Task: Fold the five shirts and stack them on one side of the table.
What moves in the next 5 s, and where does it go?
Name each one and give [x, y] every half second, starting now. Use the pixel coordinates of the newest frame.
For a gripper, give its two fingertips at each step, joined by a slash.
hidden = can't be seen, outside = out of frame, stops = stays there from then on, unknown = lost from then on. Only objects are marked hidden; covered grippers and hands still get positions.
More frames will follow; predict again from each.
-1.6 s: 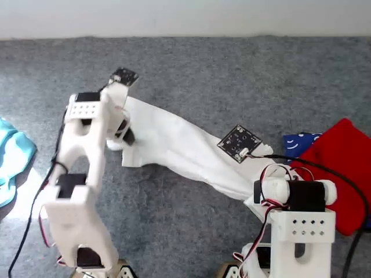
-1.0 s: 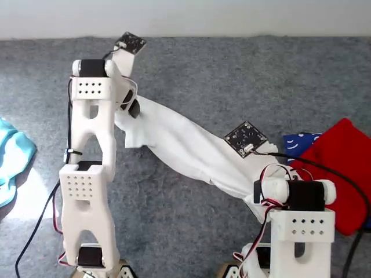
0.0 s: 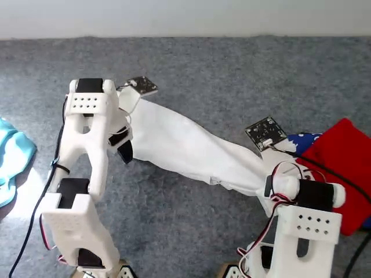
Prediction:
white printed T-shirt: [188, 149] [188, 149] [188, 149] [188, 149] [189, 148] [190, 141] [186, 127] [181, 114] [184, 123] [206, 137] [206, 159]
left gripper: [126, 164]/[110, 146] [133, 163]/[117, 145] [139, 161]/[123, 145] [142, 162]/[128, 148] [136, 151]/[131, 147] [105, 116]/[99, 114] [70, 86]/[64, 86] [29, 67]/[24, 69] [8, 60]/[2, 61] [17, 108]/[9, 111] [37, 118]/[29, 114]
right gripper: [278, 200]/[283, 196] [279, 200]/[283, 196] [279, 200]/[284, 196] [279, 200]/[284, 196] [281, 195]/[286, 191] [291, 166]/[296, 164] [311, 118]/[317, 114] [346, 70]/[351, 66] [368, 80]/[370, 78] [369, 112]/[370, 110] [365, 81]/[370, 79]

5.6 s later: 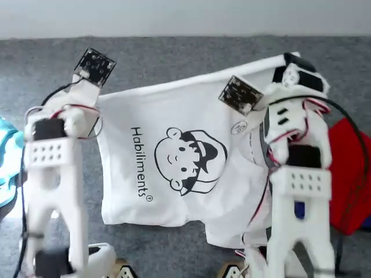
white printed T-shirt: [194, 155] [185, 129] [186, 136] [186, 151] [187, 160] [187, 165] stops
left gripper: [85, 110]/[79, 109] [94, 71]/[88, 69] [100, 91]/[95, 89] [100, 118]/[95, 115] [98, 153]/[92, 149] [93, 169]/[86, 165] [88, 173]/[77, 164] [88, 165]/[76, 157] [102, 154]/[94, 150] [111, 143]/[105, 142] [97, 134]/[92, 133]
right gripper: [284, 63]/[289, 55] [271, 32]/[275, 26] [267, 50]/[270, 44] [277, 100]/[281, 96] [276, 156]/[280, 153] [268, 191]/[274, 188] [260, 196]/[270, 191] [277, 178]/[287, 173] [259, 158]/[267, 154] [249, 138]/[255, 136] [264, 124]/[270, 122]

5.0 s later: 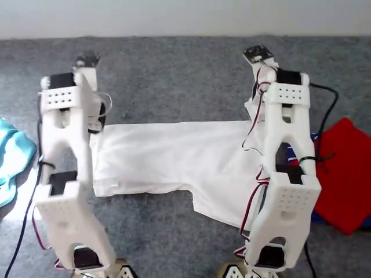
white printed T-shirt: [188, 164] [188, 164] [188, 164] [188, 164] [188, 164] [188, 164] [188, 164] [188, 164] [188, 164] [187, 163] [180, 157]
left gripper: [97, 134]/[92, 133] [103, 156]/[95, 154] [106, 177]/[97, 174] [104, 190]/[95, 187] [101, 194]/[91, 191] [145, 186]/[137, 183] [205, 203]/[196, 197] [215, 217]/[209, 205] [222, 222]/[218, 209] [225, 214]/[222, 209] [221, 180]/[216, 176]
right gripper: [264, 124]/[270, 122] [248, 152]/[255, 150] [238, 177]/[244, 175] [248, 190]/[255, 187] [259, 193]/[265, 191] [290, 193]/[298, 191] [315, 224]/[323, 224] [313, 227]/[320, 227] stops

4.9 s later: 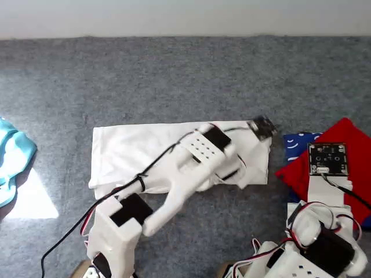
white printed T-shirt: [180, 157] [179, 156] [177, 155] [177, 155] [177, 155] [177, 155] [177, 155] [177, 155] [177, 155] [175, 154] [153, 148]
left gripper: [221, 183]/[217, 179] [217, 169]/[213, 165] [206, 152]/[200, 148] [202, 161]/[195, 156] [197, 170]/[191, 164] [197, 166]/[190, 161] [172, 150]/[160, 146] [117, 154]/[89, 150] [114, 166]/[89, 164] [111, 160]/[102, 159] [84, 147]/[78, 147]

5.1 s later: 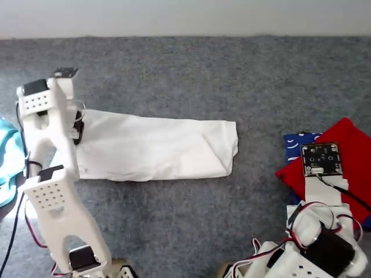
white printed T-shirt: [147, 147] [162, 145] [179, 146] [196, 148] [195, 153] [195, 153] [197, 155] [197, 156] [197, 157] stops
left gripper: [77, 144]/[71, 144] [118, 120]/[112, 119] [168, 130]/[163, 128] [219, 141]/[213, 137] [201, 123]/[191, 119] [169, 144]/[162, 142] [211, 175]/[204, 171] [200, 157]/[193, 154] [212, 169]/[205, 164] [216, 171]/[209, 167] [202, 150]/[194, 146]

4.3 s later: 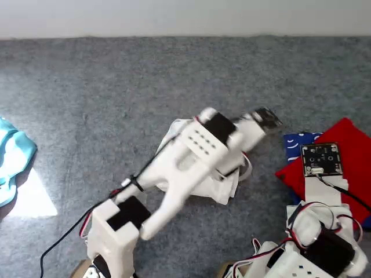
left gripper: [221, 180]/[215, 175] [207, 158]/[200, 154] [193, 136]/[186, 133] [180, 126]/[172, 122] [169, 131]/[162, 128] [170, 138]/[163, 134] [167, 120]/[160, 118] [157, 104]/[147, 102] [118, 110]/[108, 108] [70, 137]/[60, 138] [30, 163]/[21, 166]
right gripper: [311, 229]/[319, 229] [311, 229]/[319, 229] [311, 229]/[319, 229] [311, 229]/[319, 229] [311, 229]/[319, 229] [311, 229]/[319, 229] [311, 229]/[319, 229] [312, 226]/[319, 226] [284, 186]/[291, 183] [230, 155]/[237, 151] [181, 136]/[188, 132]

